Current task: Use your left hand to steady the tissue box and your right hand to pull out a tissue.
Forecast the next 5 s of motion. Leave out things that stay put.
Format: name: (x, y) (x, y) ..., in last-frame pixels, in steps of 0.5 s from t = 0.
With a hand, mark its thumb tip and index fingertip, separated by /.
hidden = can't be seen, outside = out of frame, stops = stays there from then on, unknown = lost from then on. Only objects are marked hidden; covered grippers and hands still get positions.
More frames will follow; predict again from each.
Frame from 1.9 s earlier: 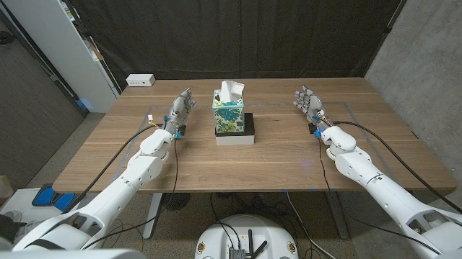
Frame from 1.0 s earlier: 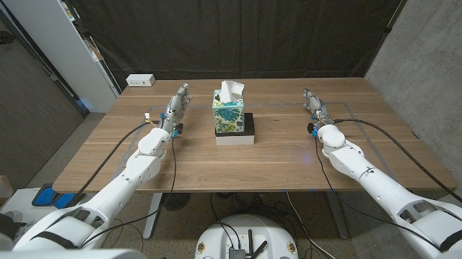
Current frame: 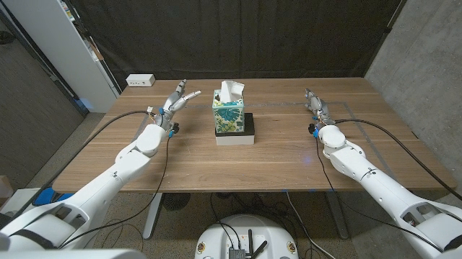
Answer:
left robot hand: (200, 92)/(186, 80) (201, 94)/(187, 81) (202, 97)/(187, 84) (202, 100)/(187, 86) (202, 103)/(187, 90) (203, 108)/(188, 94) (205, 113)/(191, 98) (208, 114)/(195, 98) (211, 116)/(198, 99) (214, 118)/(202, 99) (219, 119)/(208, 99)
right robot hand: (310, 94)/(306, 89) (309, 94)/(305, 88) (309, 93)/(305, 88) (308, 93)/(305, 87) (308, 92)/(304, 87) (307, 92)/(302, 88) (305, 91)/(301, 86) (304, 88)/(300, 83) (303, 85)/(298, 80) (302, 82)/(297, 77) (302, 81)/(297, 76)

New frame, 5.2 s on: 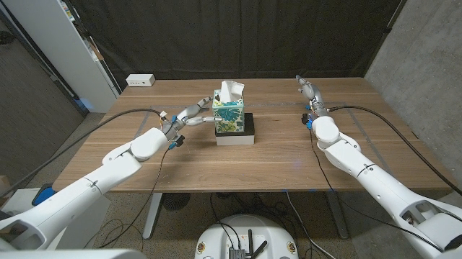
floral tissue box: (229, 112) (229, 112) (231, 112) (233, 111) (234, 111) (231, 107) (229, 101) (229, 96) stops
white tissue: (232, 91) (232, 91) (234, 91) (236, 90) (238, 90) (235, 86) (233, 79) (231, 74) stops
left robot hand: (221, 119)/(211, 99) (223, 119)/(216, 97) (225, 118)/(219, 97) (226, 118)/(223, 97) (227, 118)/(225, 97) (225, 115)/(223, 94) (224, 109)/(221, 88) (224, 105)/(220, 83) stops
right robot hand: (302, 81)/(297, 76) (302, 80)/(297, 75) (304, 80)/(298, 75) (306, 80)/(300, 76) (308, 81)/(302, 76) (308, 81)/(301, 76) (308, 81)/(301, 76) (308, 81)/(302, 77) (308, 83)/(303, 78) (310, 85)/(305, 80) (312, 88)/(307, 82)

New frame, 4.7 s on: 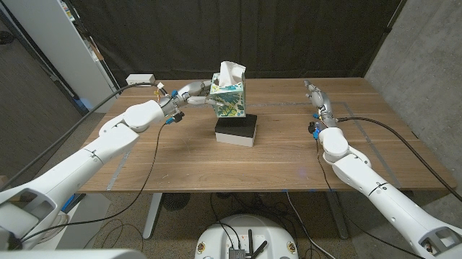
right robot hand: (310, 86)/(305, 81) (313, 89)/(308, 84) (315, 92)/(310, 87) (317, 96)/(312, 90) (318, 98)/(313, 92) (318, 98)/(313, 92) (316, 94)/(311, 88) (319, 86)/(314, 81) (324, 78)/(319, 72) (329, 72)/(323, 65) (333, 65)/(327, 59)

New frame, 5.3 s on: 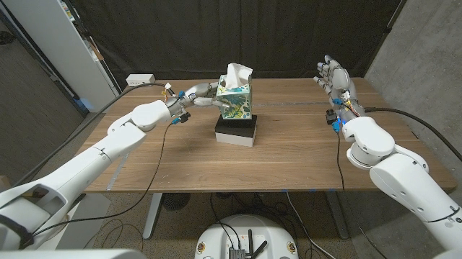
right robot hand: (332, 63)/(326, 56) (332, 61)/(326, 55) (325, 60)/(320, 54) (316, 57)/(318, 49) (307, 54)/(317, 45) (301, 53)/(315, 41) (298, 54)/(312, 39) (294, 55)/(307, 40) (286, 58)/(299, 43) (279, 60)/(290, 44) (273, 62)/(283, 46)

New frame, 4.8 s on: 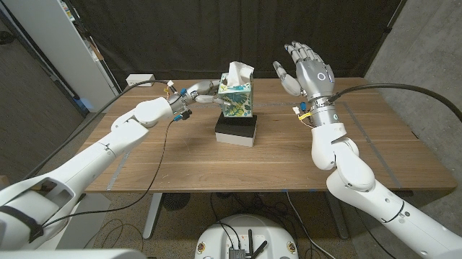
right robot hand: (275, 62)/(285, 45) (269, 63)/(279, 46) (264, 63)/(272, 47) (257, 63)/(263, 45) (252, 63)/(256, 47) (246, 63)/(249, 48) (242, 64)/(244, 50) (238, 64)/(239, 53) (236, 67)/(236, 57) (236, 69)/(235, 60) (236, 70)/(237, 63)

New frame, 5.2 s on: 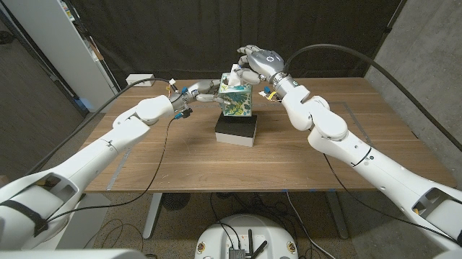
white tissue: (236, 76) (236, 76) (236, 77) (236, 76) (238, 73) (238, 70) (239, 68) (239, 65) (239, 62) (238, 59) (237, 56)
right robot hand: (235, 70)/(238, 65) (237, 70)/(240, 66) (239, 70)/(241, 67) (240, 68)/(242, 65) (241, 63)/(242, 58) (242, 56)/(243, 52) (243, 50)/(243, 45) (242, 44)/(242, 39) (242, 38)/(242, 33) (242, 31)/(242, 26) (243, 24)/(243, 19)

